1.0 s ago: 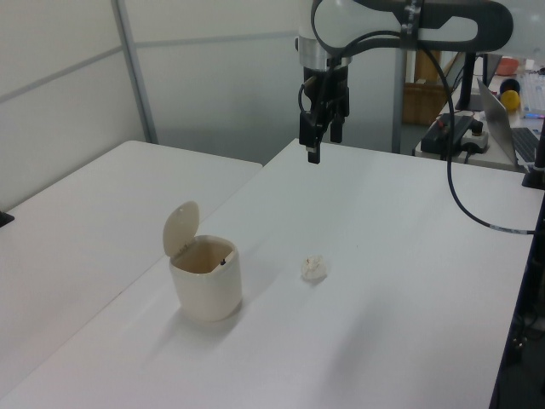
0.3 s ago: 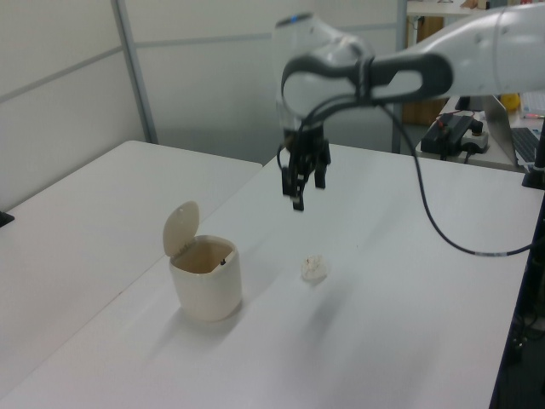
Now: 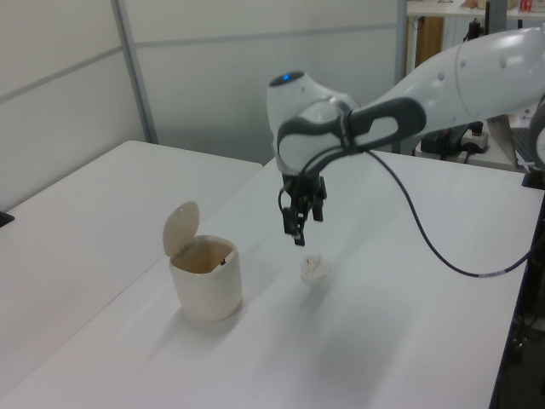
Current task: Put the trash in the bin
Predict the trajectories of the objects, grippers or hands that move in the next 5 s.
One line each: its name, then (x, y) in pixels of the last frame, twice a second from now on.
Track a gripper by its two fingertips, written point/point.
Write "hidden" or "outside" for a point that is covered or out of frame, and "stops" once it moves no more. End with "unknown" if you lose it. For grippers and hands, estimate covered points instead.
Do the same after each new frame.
crumpled white paper ball: (313, 268) (313, 268) (313, 268) (290, 242) (244, 222) hidden hidden hidden hidden hidden hidden
gripper: (319, 223)/(301, 245) (324, 247)/(309, 271) (324, 260)/(313, 277) (298, 235)/(292, 244) (237, 221)/(230, 231) (221, 226)/(208, 246) (270, 210)/(254, 235) (312, 175)/(289, 197) (322, 162)/(299, 183) (324, 161)/(301, 182) (327, 159)/(304, 180)

